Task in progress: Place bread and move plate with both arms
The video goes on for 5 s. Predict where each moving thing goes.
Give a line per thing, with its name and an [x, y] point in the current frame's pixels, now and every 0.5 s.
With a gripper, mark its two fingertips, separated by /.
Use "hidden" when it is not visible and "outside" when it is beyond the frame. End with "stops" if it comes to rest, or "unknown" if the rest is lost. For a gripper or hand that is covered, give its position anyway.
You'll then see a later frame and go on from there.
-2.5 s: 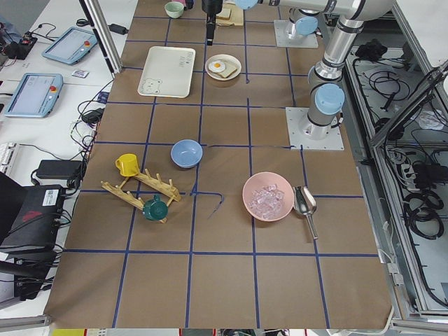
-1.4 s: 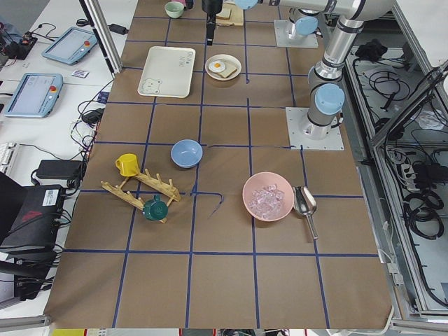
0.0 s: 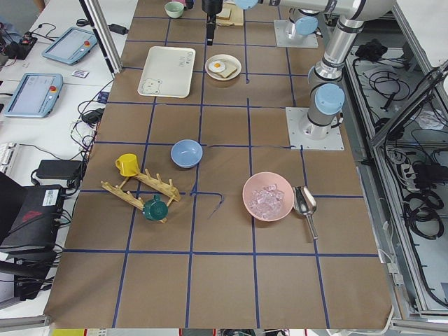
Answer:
robot's right gripper: outside outside outside outside outside outside [208, 7]/outside [211, 14]/[214, 7] [212, 17]/[215, 11] [213, 19]/[216, 13] [214, 19]/[216, 15]

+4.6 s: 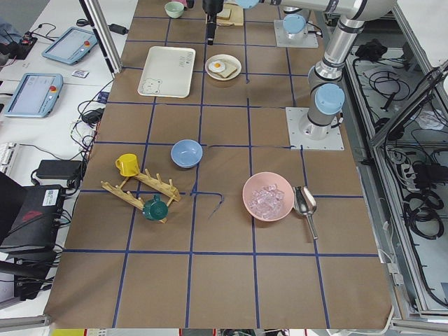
bread slice: [223, 13] [223, 13] [223, 13] [222, 13] [221, 11] [221, 18] [221, 30] [221, 42] [223, 50] [224, 56] [225, 61]
robot's right gripper: [213, 19]/[216, 13] [214, 19]/[216, 15] [215, 17]/[215, 17] [215, 16]/[215, 16] [216, 10]/[216, 10] [213, 3]/[213, 3] [212, 15]/[212, 14] [213, 39]/[213, 38] [215, 52]/[215, 52] [217, 57]/[217, 57] [213, 61]/[214, 60]

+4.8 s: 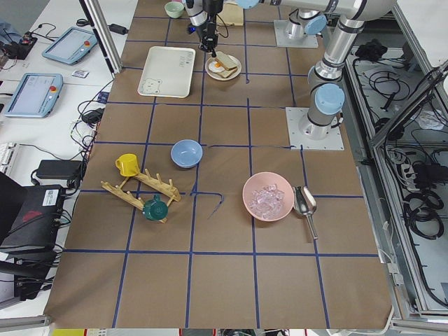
robot's left gripper: [210, 46]/[210, 32] [210, 46]/[210, 32] [210, 46]/[210, 32] [209, 49]/[210, 35] [211, 62]/[210, 49] [219, 75]/[215, 63] [227, 83]/[222, 71] [230, 86]/[225, 75] [230, 85]/[225, 74] [232, 86]/[227, 76] [231, 86]/[228, 77]
robot's right gripper: [216, 59]/[216, 59] [208, 63]/[212, 59] [202, 48]/[209, 41] [207, 16]/[211, 7] [213, 3]/outside stops

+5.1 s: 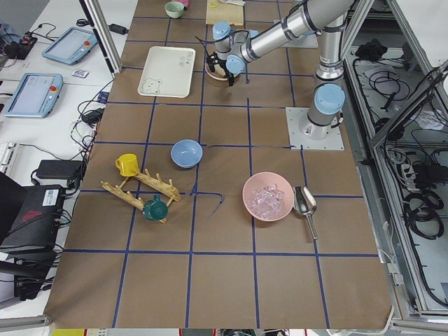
bread slice: [222, 64] [220, 64] [217, 64] [215, 64] [203, 61] [189, 62] [176, 63] [164, 65] stops
round cream plate: [223, 67] [221, 67] [219, 67] [217, 67] [205, 63] [192, 64] [179, 65] [167, 67] stops
bread slice with fried egg: [223, 68] [221, 68] [219, 68] [217, 68] [205, 64] [192, 65] [179, 67] [167, 68] stops
robot's left gripper: [231, 86]/[228, 77] [230, 85]/[229, 82] [229, 83]/[229, 82] [224, 80]/[224, 80] [215, 77]/[214, 76] [196, 72]/[196, 71] [174, 75]/[174, 74] [172, 79]/[172, 78] [176, 82]/[173, 71] [190, 65]/[186, 50] [214, 53]/[212, 39]
robot's right gripper: [213, 2]/outside [213, 2]/outside [213, 2]/outside [213, 2]/outside [213, 2]/outside [213, 2]/outside [214, 2]/outside outside outside outside outside

